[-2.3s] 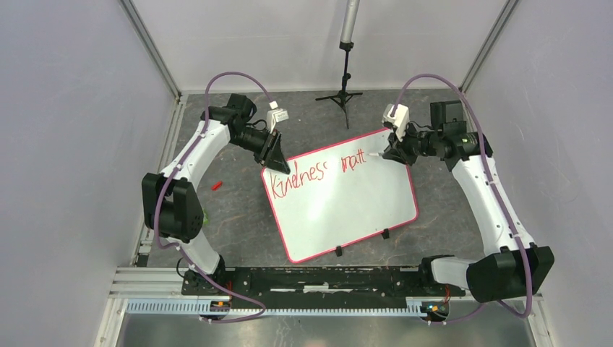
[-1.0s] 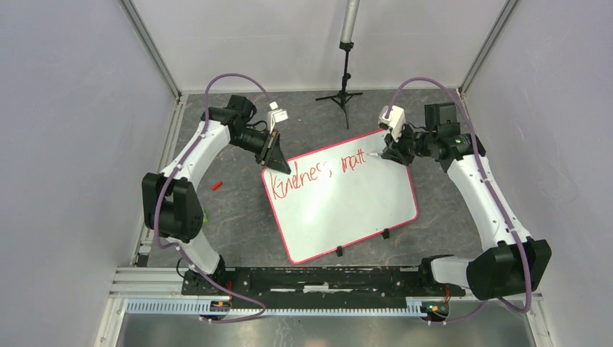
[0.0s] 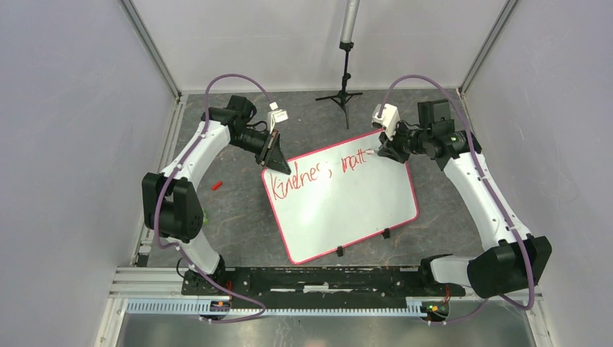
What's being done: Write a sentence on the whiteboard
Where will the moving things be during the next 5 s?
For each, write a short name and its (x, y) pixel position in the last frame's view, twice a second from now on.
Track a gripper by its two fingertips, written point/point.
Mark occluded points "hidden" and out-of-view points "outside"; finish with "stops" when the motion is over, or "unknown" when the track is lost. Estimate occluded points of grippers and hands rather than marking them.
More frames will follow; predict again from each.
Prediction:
white marker with red tip: (382, 153) (386, 159) (387, 154) (388, 151) (389, 157) (390, 153) (392, 148) (394, 148) (394, 150) (395, 154) (396, 157)
robot's right gripper: (379, 151)/(379, 150) (383, 157)/(384, 156) (386, 151)/(387, 150) (385, 149)/(386, 148) (388, 156)/(388, 155) (387, 152)/(387, 151) (390, 146)/(391, 146) (394, 146)/(394, 145) (391, 146)/(392, 146) (393, 152)/(394, 152) (394, 159)/(394, 159)

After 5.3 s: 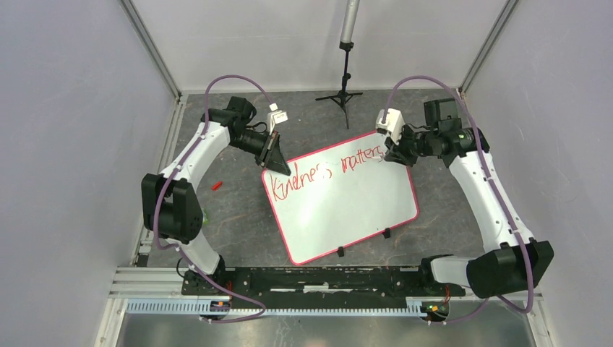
white marker with red tip: (390, 158) (370, 177) (345, 208) (327, 222) (317, 225) (314, 226) (315, 233) (313, 230) (313, 226) (316, 233) (317, 222)
robot's left gripper: (290, 172)/(290, 173) (281, 166)/(288, 172) (268, 177)/(276, 183) (276, 182)/(280, 184) stops
robot's right gripper: (385, 156)/(386, 155) (369, 168)/(369, 167) (346, 208)/(346, 207) (325, 221)/(325, 220) (317, 221)/(317, 221) (316, 216)/(316, 215) (318, 228)/(318, 227) (317, 221)/(317, 220) (317, 215)/(317, 215) (320, 229)/(320, 229) (319, 217)/(319, 216)

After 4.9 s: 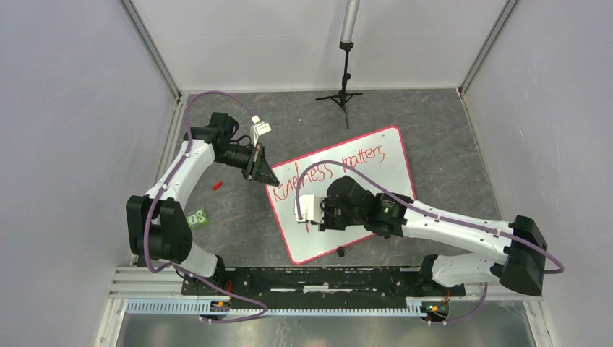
white marker with red tip: (316, 222) (321, 221) (323, 224) (324, 217) (328, 217) (332, 214) (335, 212) (338, 214) (340, 216) (343, 218) (349, 212)
robot's right gripper: (319, 217)/(319, 216) (323, 219)/(324, 218) (325, 218)/(325, 217) (327, 212)/(327, 211) (331, 224)/(331, 223) (332, 217)/(332, 216) (335, 210)/(335, 209) (339, 223)/(339, 222) (341, 206)/(341, 205) (345, 219)/(345, 219) (351, 212)/(351, 211)

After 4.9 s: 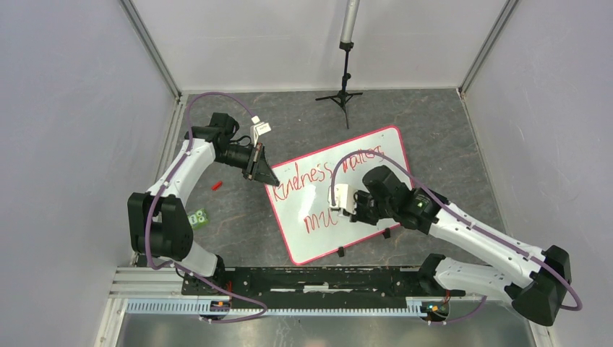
white marker with red tip: (349, 213) (354, 209) (352, 208) (352, 213) (356, 211) (357, 213) (359, 215) (358, 203) (361, 207) stops
robot's right gripper: (350, 214)/(350, 213) (353, 209)/(353, 208) (348, 208)/(349, 207) (349, 215)/(349, 214) (352, 208)/(352, 207) (354, 197)/(354, 197) (357, 215)/(357, 214) (355, 201)/(356, 200) (359, 208)/(359, 207) (362, 215)/(362, 214) (364, 209)/(364, 208)

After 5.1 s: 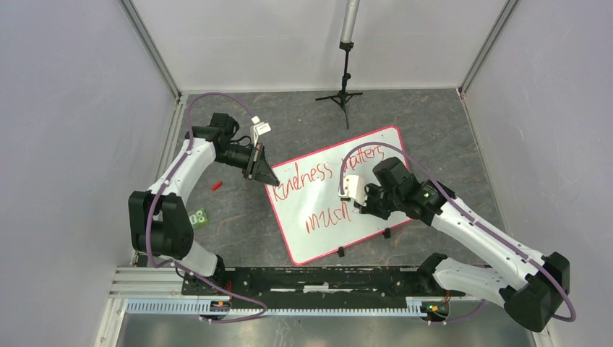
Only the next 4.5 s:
white marker with red tip: (364, 209) (361, 196) (355, 184) (349, 173) (348, 173) (345, 170) (344, 164) (346, 157) (342, 171) (336, 179)
red marker cap: (216, 186) (216, 186) (216, 186) (216, 186) (216, 186) (217, 184) (220, 178) (233, 143) (274, 167) (298, 182)
robot's left gripper: (279, 183)/(279, 183) (275, 182)/(279, 184) (220, 144)/(235, 151) (206, 180)/(218, 186) (210, 183)/(218, 189) (214, 183)/(217, 186) (219, 189)/(220, 190) (232, 139)/(233, 141) (283, 171)/(283, 174) (296, 183)/(296, 186)
robot's right gripper: (364, 209)/(364, 208) (357, 195)/(357, 194) (347, 182)/(348, 181) (347, 172)/(347, 171) (346, 171)/(346, 170) (344, 168)/(345, 167) (343, 163)/(344, 163) (347, 152)/(347, 151) (344, 169)/(344, 168) (336, 178)/(336, 178)

